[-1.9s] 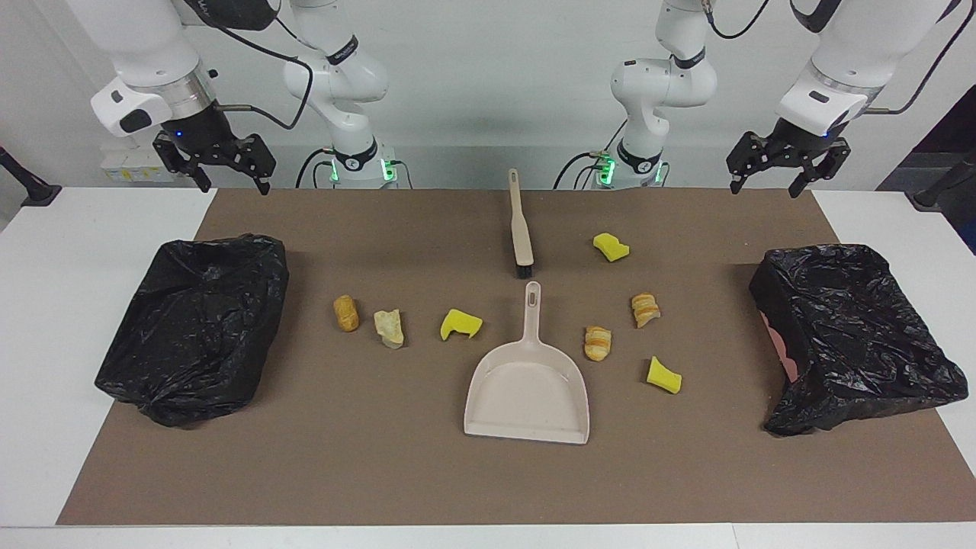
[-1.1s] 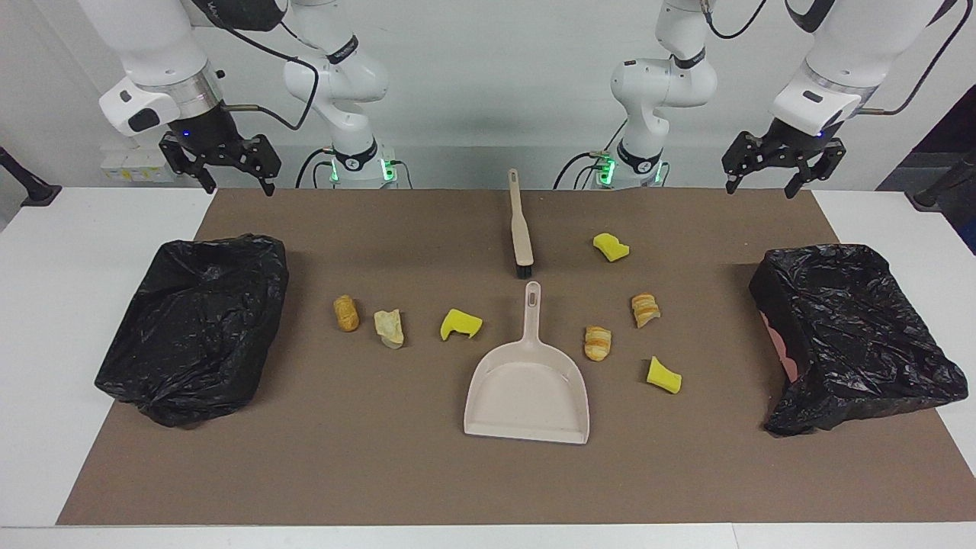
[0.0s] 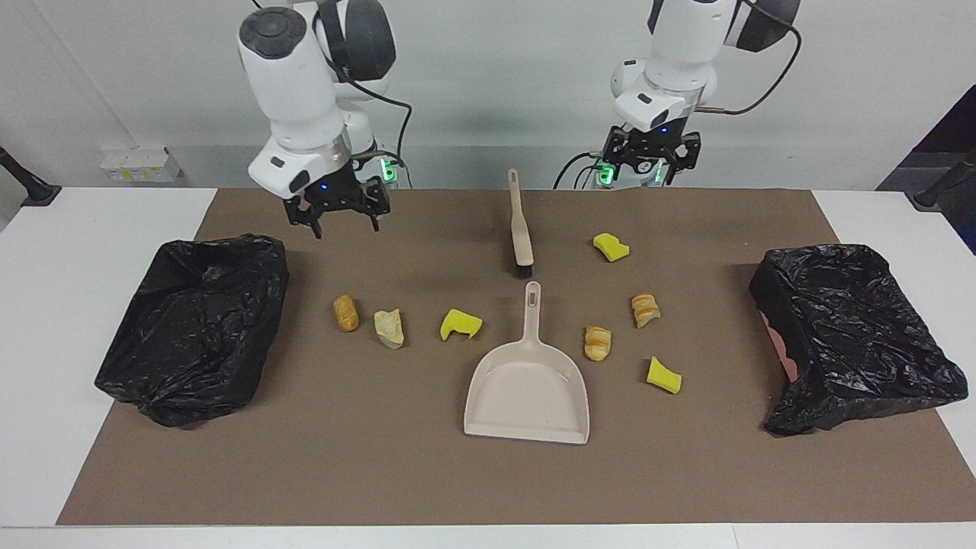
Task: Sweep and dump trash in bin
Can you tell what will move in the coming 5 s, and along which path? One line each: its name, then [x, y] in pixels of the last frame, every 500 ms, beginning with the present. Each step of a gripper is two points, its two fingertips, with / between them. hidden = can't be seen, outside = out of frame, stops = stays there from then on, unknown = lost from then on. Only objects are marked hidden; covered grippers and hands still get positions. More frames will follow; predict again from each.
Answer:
beige dustpan: [528, 383] [528, 383] [528, 383] [528, 383] [526, 383] [520, 382] [515, 374] [511, 341] [511, 316] stops
beige hand brush: [520, 229] [520, 229] [520, 229] hidden hidden hidden [558, 241] [640, 289] [692, 333] [705, 361] [676, 355]
yellow sponge piece: [663, 375] [663, 375] [663, 375] [663, 375] [663, 375] [663, 375] [663, 375] [663, 375] [664, 375] [665, 375] [641, 364]
robot's left gripper: [620, 177]/[669, 181] [567, 167]/[610, 173] [523, 182]/[560, 185] [495, 194]/[530, 196] [502, 197]/[520, 198] [508, 195]/[518, 196] [548, 200]/[559, 201] [633, 238]/[645, 237] [685, 297]/[698, 298] [700, 317]/[714, 320] [689, 314]/[702, 317]
robot's right gripper: [318, 233]/[371, 227] [400, 290]/[448, 283] [467, 306]/[513, 306] [494, 315]/[538, 317] [508, 316]/[544, 318] [515, 322]/[529, 323] [478, 307]/[494, 305] [444, 290]/[457, 281] [441, 285]/[446, 273] [460, 297]/[461, 285] [446, 306]/[448, 294]

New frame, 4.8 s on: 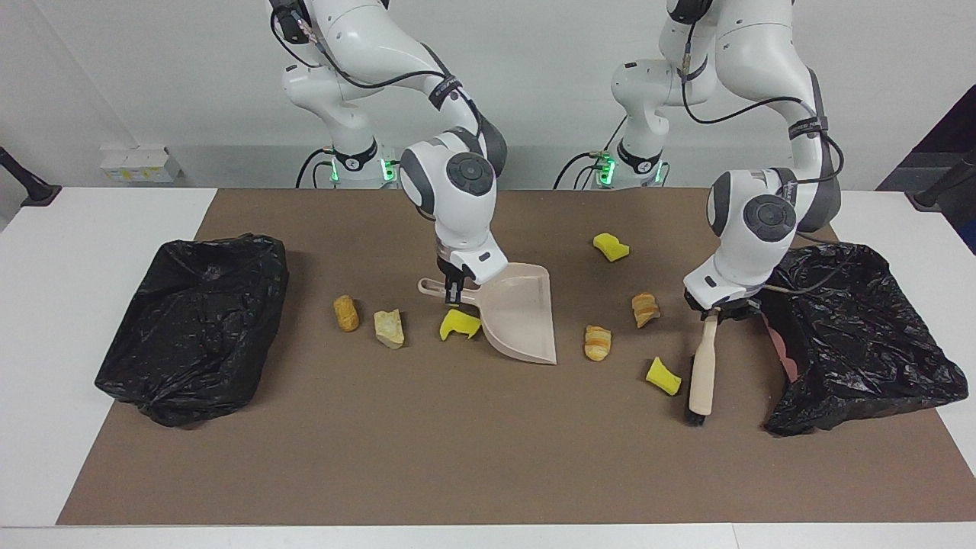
beige hand brush: [703, 366] [624, 332] [561, 303] [563, 285] [626, 277] [672, 277] [643, 284] [577, 274] [548, 255] [586, 228] [613, 209]
striped croissant piece: [598, 343] [559, 320] [518, 303] [492, 297] stops
croissant piece with pale underside: [645, 310] [645, 310] [645, 310] [645, 310] [645, 310] [645, 310] [621, 311] [568, 307] [543, 303] [550, 307] [551, 308]
yellow sponge piece: [663, 377] [599, 340] [542, 311] [518, 303] stops
robot's left gripper: [704, 318]/[717, 321] [646, 296]/[657, 301] [567, 263]/[577, 267] [560, 241]/[571, 245] [624, 230]/[636, 230] [648, 236]/[659, 232] [625, 252]/[635, 249] [548, 238]/[559, 238] [526, 220]/[537, 220] [558, 185]/[569, 182] [574, 177]/[582, 171]

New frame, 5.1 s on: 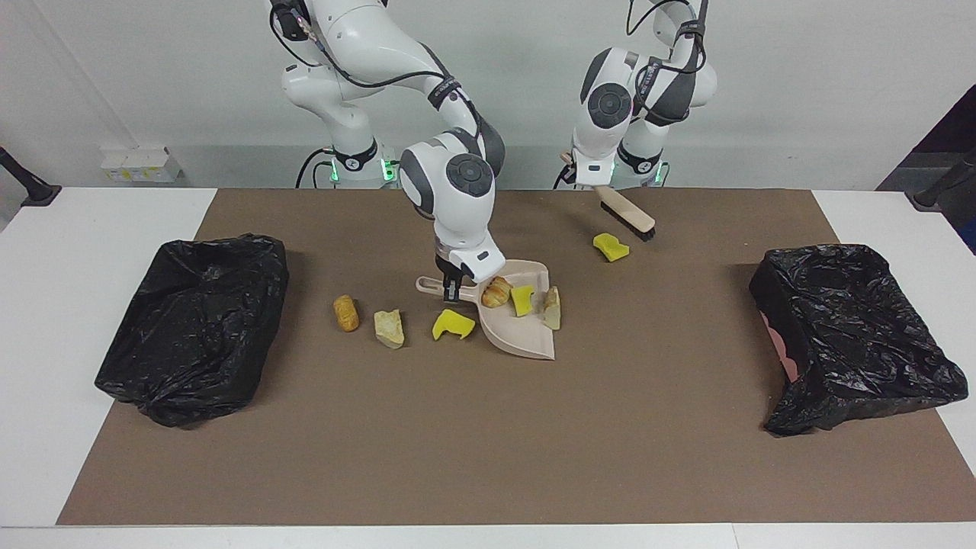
beige dustpan: [509, 308] [509, 308] [509, 308] [509, 308] [509, 308] [506, 308] [511, 312] [505, 315] [483, 312] [394, 304] [282, 299]
beige hand brush: [618, 206] [614, 215] [606, 231] [585, 253] [559, 272] [525, 266] [538, 254] [557, 248] [573, 240] [558, 230] [529, 222]
striped croissant piece: [496, 293] [496, 293] [496, 293] [496, 293] [494, 291] [493, 293] [498, 297] [494, 299] [471, 297] [383, 287] [274, 280]
croissant piece with pale underside: [551, 308] [549, 308] [549, 308] [548, 308] [543, 314] [525, 333] [529, 334] [524, 337] [505, 335] [415, 328] [296, 324]
yellow sponge piece: [522, 300] [522, 300] [522, 300] [522, 300] [520, 300] [498, 311] [502, 318] [497, 321] [476, 320] [383, 311] [264, 303]
yellow sponge piece with green backing: [612, 247] [612, 247] [604, 255] [580, 278] [553, 298] [517, 306] [524, 305] [525, 307] [506, 302] [420, 290] [309, 286]
robot's left gripper: [576, 178]/[584, 171] [575, 187]/[582, 180] [570, 207]/[577, 201] [548, 231]/[556, 226] [528, 243]/[538, 240] [505, 232]/[516, 232] [519, 213]/[530, 212] [539, 211]/[550, 209] [552, 204]/[563, 202] [537, 197]/[548, 196] [513, 192]/[523, 191]
robot's right gripper: [449, 301]/[450, 289] [449, 301]/[450, 289] [448, 301]/[450, 289] [448, 301]/[450, 289] [448, 301]/[449, 289] [446, 303]/[448, 290] [450, 306]/[451, 294] [448, 305]/[450, 293] [417, 308]/[419, 295] [319, 305]/[324, 290] [194, 283]/[203, 269]

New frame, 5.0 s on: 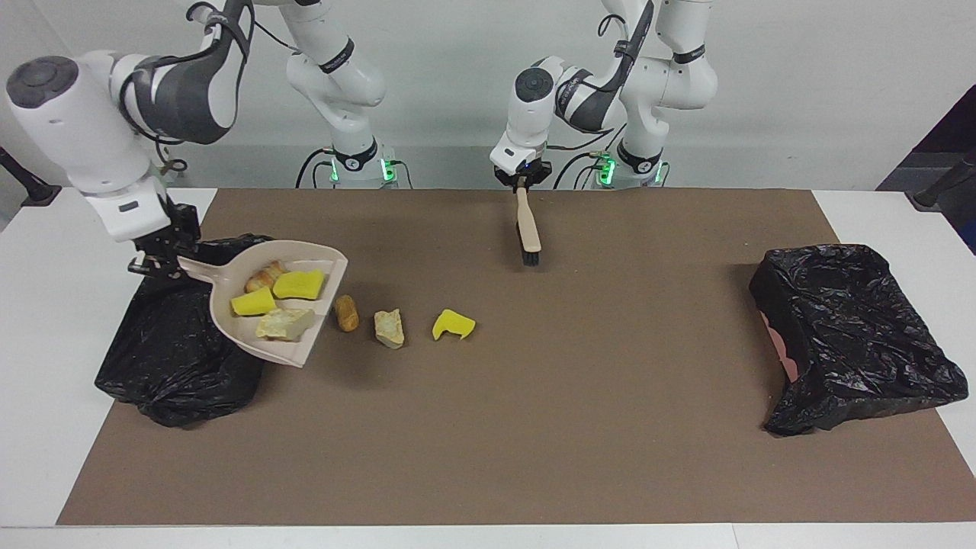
beige dustpan: [271, 299] [156, 285] [118, 284] [110, 275] [122, 272] [186, 283] [277, 310] [339, 337] [419, 344] [474, 351] [500, 362]
striped croissant piece: [264, 279] [155, 262] [144, 262] [208, 270] [238, 273] hidden hidden [238, 273] stops
croissant piece with pale underside: [285, 323] [167, 311] [144, 313] [154, 345] [159, 361] stops
yellow sponge piece: [253, 302] [138, 284] [118, 282] [165, 286] [187, 288] hidden [186, 288] stops
yellow sponge piece with green backing: [299, 285] [191, 275] [170, 284] [206, 308] [223, 319] stops
robot's left gripper: [513, 192]/[523, 191] [510, 192]/[520, 192] [505, 193]/[521, 191] [499, 192]/[534, 192] [551, 226]/[591, 227] [645, 242]/[694, 247] [702, 223]/[758, 229] [745, 213]/[803, 219] stops
robot's right gripper: [181, 279]/[191, 265] [61, 247]/[76, 235] [21, 232]/[38, 220] [10, 218]/[26, 206] [5, 205]/[23, 193] [89, 236]/[104, 224] [195, 265]/[209, 253] [292, 271]/[308, 264] [398, 275]/[414, 272] [483, 287]/[498, 286] [499, 308]/[520, 308]

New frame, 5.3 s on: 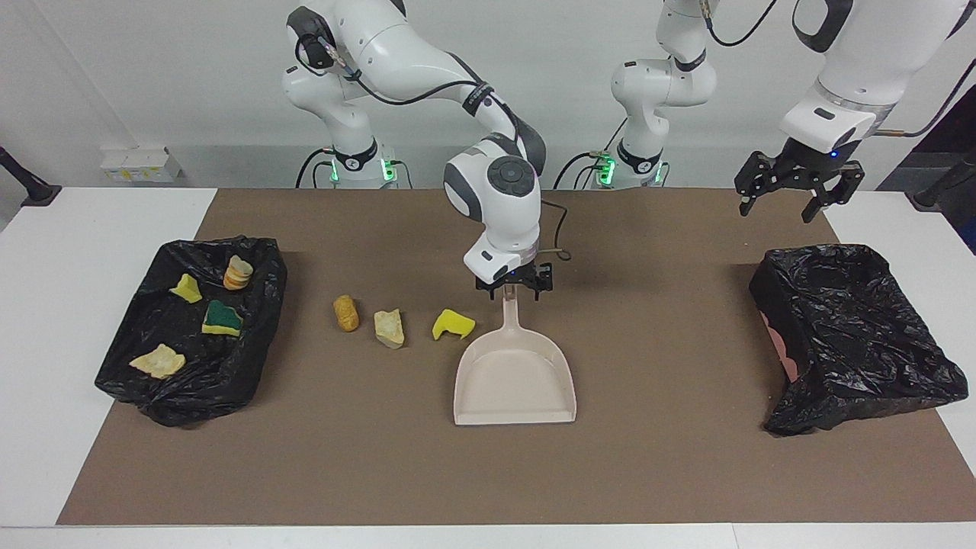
beige dustpan: [514, 368] [514, 368] [514, 368] [514, 368] [514, 368] [515, 369] [522, 376] [537, 374] [552, 364] [552, 340] [541, 322]
beige hand brush: hidden [517, 218] [517, 218] [517, 218] [517, 218] hidden [456, 217] [396, 241] [337, 272] [327, 287] [357, 291]
small brown potato-like piece: [346, 313] [346, 313] [346, 313] [346, 313] [346, 313] [346, 313] [346, 313] [346, 313] [346, 313] [348, 313] [375, 309]
robot's left gripper: [747, 211]/[805, 217] [735, 218]/[793, 225] [655, 272]/[708, 280] [558, 304]/[606, 307] [501, 302]/[544, 303] [491, 295]/[525, 295] [516, 306]/[530, 307] [572, 303]/[586, 308] [613, 308]/[623, 318] [628, 308]/[633, 321] [614, 299]/[618, 311]
robot's right gripper: [495, 297]/[533, 298] [513, 240]/[554, 243] [506, 197]/[542, 202] [501, 189]/[532, 192] [505, 193]/[520, 195] [503, 191]/[513, 192] [463, 184]/[473, 186] [397, 204]/[407, 207] [344, 238]/[355, 240] [327, 251]/[338, 252] [350, 261]/[361, 260]

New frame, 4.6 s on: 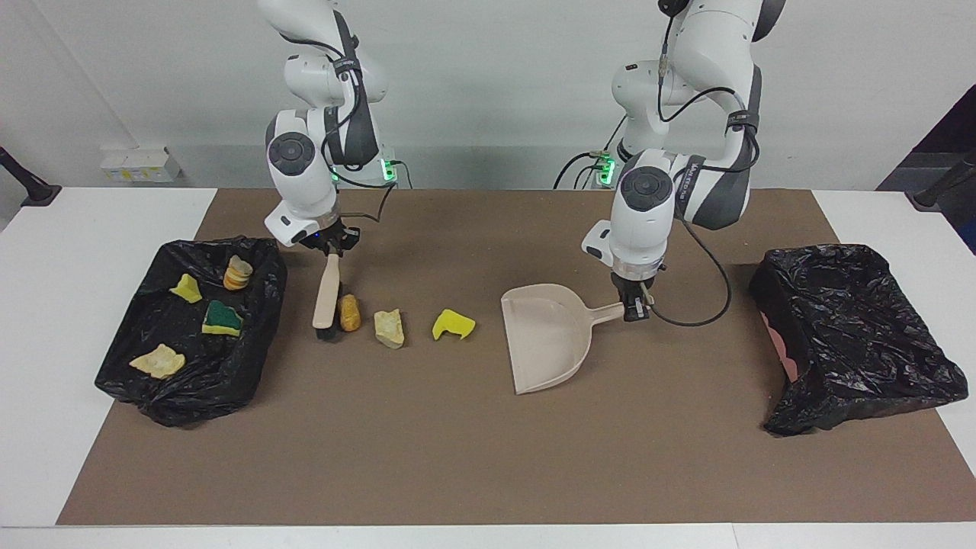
beige dustpan: [551, 334] [538, 319] [535, 314] [538, 313] [546, 312] [573, 311] [627, 309] [732, 297] [823, 287] [888, 287] [919, 287]
beige hand brush: [328, 288] [366, 291] [406, 291] [463, 280] [498, 270] [480, 261] [504, 240] [520, 233] stops
small brown potato-like piece: [349, 313] [382, 308] [425, 304] [482, 294] [531, 286] [560, 284] [607, 282] [703, 272] [788, 264] [850, 263] [876, 263]
pale bread chunk: [389, 328] [401, 328] [434, 329] [492, 323] [541, 319] [565, 319] [618, 316] [726, 305] [819, 296] [874, 296] [890, 297]
notched yellow sponge piece: [453, 323] [453, 323] [472, 322] [517, 307] [557, 296] [583, 296] [634, 292] [734, 278] [823, 269] [891, 269] [926, 268]
robot's left gripper: [625, 307]/[629, 319] [612, 297]/[615, 309] [607, 294]/[610, 305] [608, 293]/[611, 305] [618, 295]/[621, 307] [645, 301]/[647, 313] [701, 292]/[706, 304] [807, 268]/[817, 280] [905, 248]/[919, 258] outside outside
robot's right gripper: [329, 254]/[340, 254] [357, 262]/[368, 261] [399, 263]/[409, 262] [459, 258]/[470, 255] [491, 245]/[501, 243] [463, 232]/[474, 230] [494, 207]/[505, 206] [509, 208]/[519, 208] [491, 203]/[528, 205] [438, 204]/[482, 201] [342, 217]/[392, 210]

